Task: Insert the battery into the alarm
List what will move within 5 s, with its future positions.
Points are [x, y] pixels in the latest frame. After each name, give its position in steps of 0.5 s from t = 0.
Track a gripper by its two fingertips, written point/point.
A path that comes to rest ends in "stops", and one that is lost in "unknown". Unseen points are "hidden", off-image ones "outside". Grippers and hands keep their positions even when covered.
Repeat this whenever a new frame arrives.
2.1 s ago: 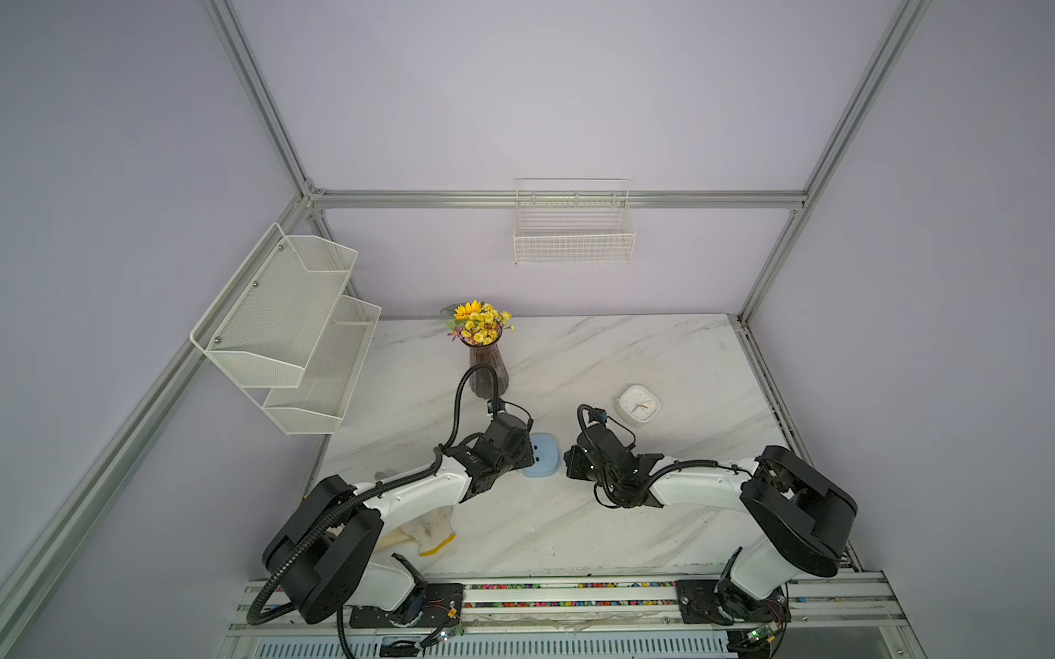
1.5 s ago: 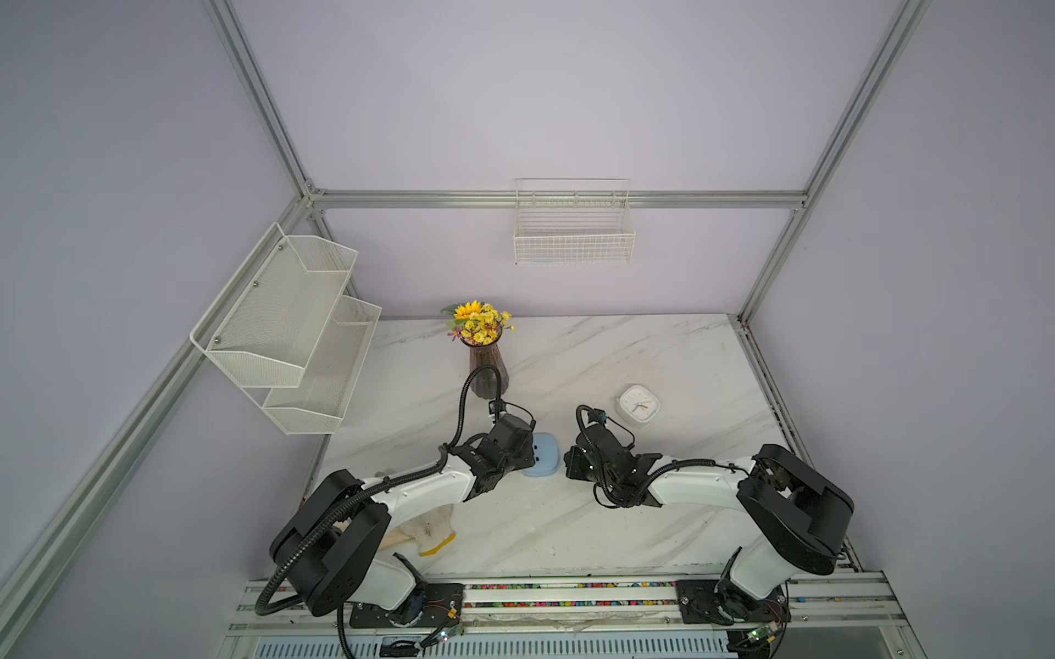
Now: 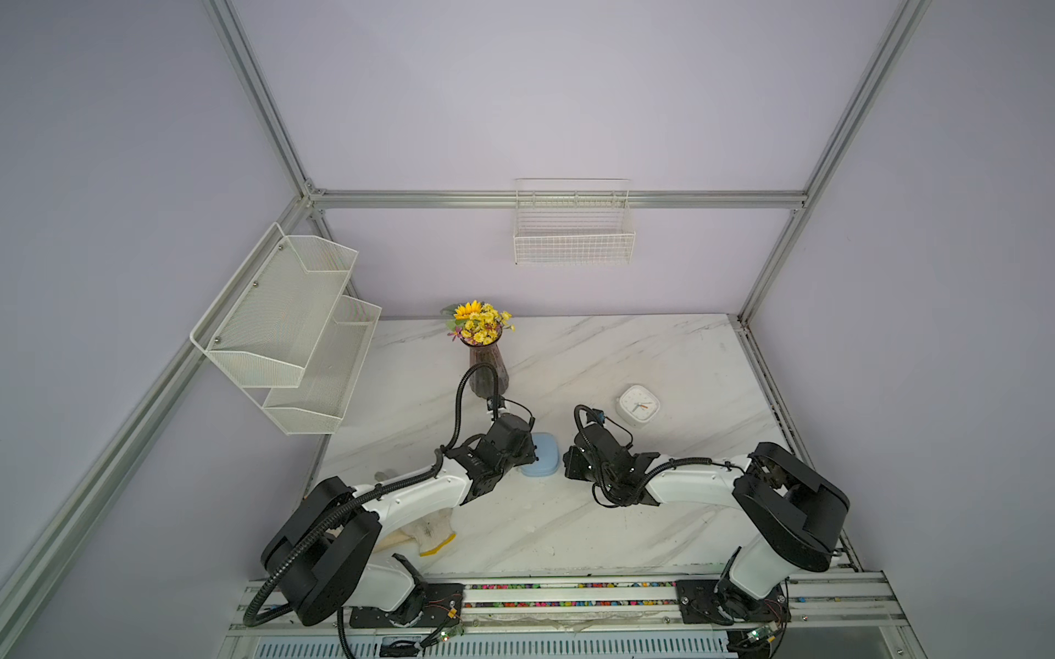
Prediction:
robot's left gripper: [522, 440]/[523, 440] [522, 444]/[524, 444] [523, 444]/[524, 444] [524, 445]/[525, 445] [527, 447]/[528, 447] [526, 447]/[527, 447] [524, 447]/[528, 447] [511, 450]/[523, 448] [514, 445]/[529, 441] [518, 450]/[528, 448] [529, 457]/[543, 454]

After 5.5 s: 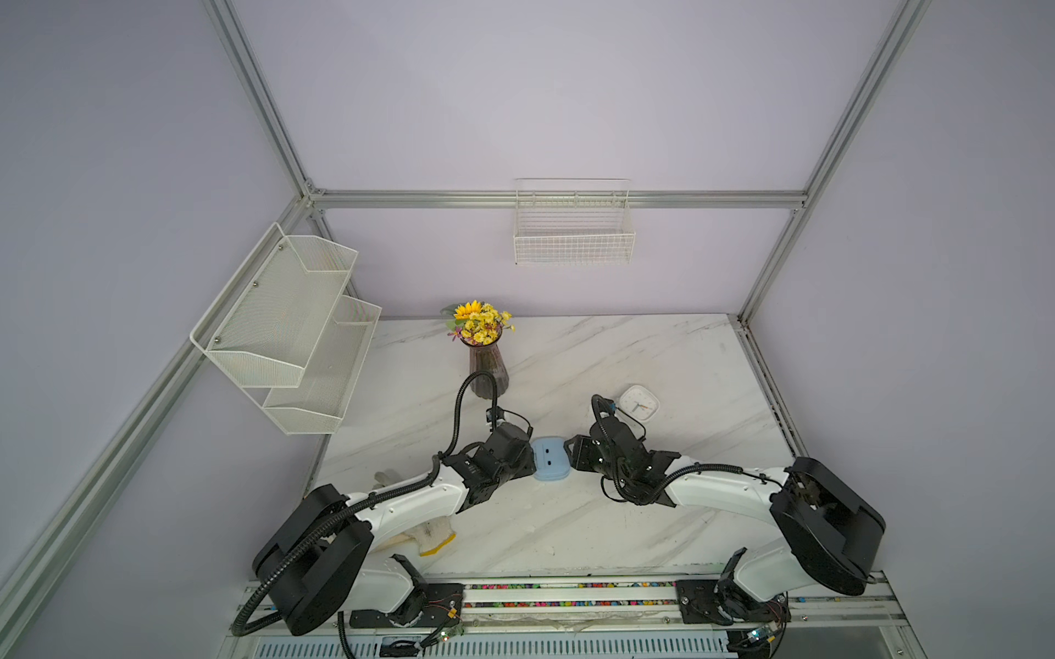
robot's right gripper: [564, 444]/[578, 446] [561, 451]/[576, 452] [560, 452]/[574, 453] [562, 454]/[575, 456] [562, 452]/[574, 454] [562, 452]/[575, 454] [554, 443]/[578, 444] [540, 453]/[566, 449] [546, 455]/[573, 451] stops

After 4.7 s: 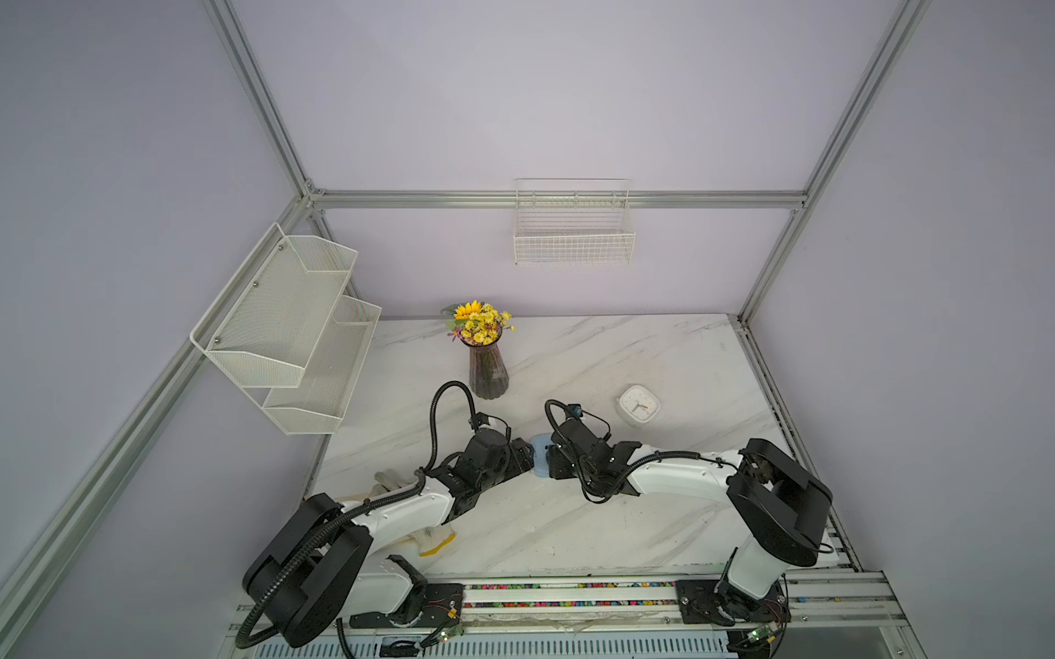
robot's left gripper: [506, 462]/[532, 449] [515, 468]/[539, 455] [535, 462]/[550, 453] [537, 458]/[547, 451] [518, 437]/[534, 434] [520, 428]/[535, 432] [541, 443]/[558, 454] [567, 449]/[600, 465] [487, 417]/[532, 424] [399, 434]/[444, 418] [373, 444]/[416, 427]
robot's right gripper: [546, 457]/[569, 455] [551, 457]/[572, 456] [553, 456]/[571, 458] [552, 458]/[569, 462] [564, 439]/[591, 445] [647, 411]/[679, 430] [698, 413]/[733, 439] [691, 411]/[729, 432] [657, 400]/[701, 411] [641, 402]/[687, 402] [671, 393]/[714, 402]

